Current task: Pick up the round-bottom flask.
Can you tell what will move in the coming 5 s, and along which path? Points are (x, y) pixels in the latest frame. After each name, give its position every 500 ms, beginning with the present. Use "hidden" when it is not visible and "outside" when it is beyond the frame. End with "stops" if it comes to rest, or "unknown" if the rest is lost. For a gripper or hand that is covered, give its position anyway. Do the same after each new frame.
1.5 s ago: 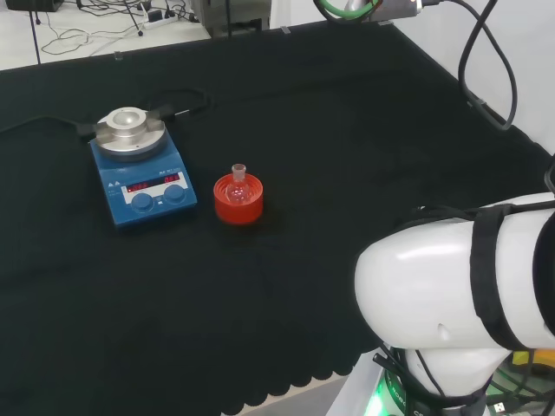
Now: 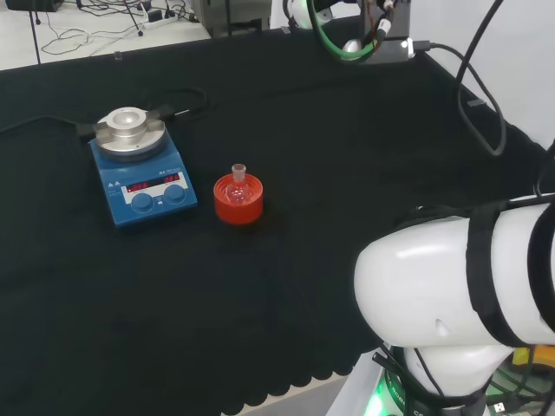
robot's hand: outside (289, 26) (279, 83) (269, 124) (249, 142) (230, 154) (241, 163) (241, 161) (240, 165) (239, 172) (239, 174)

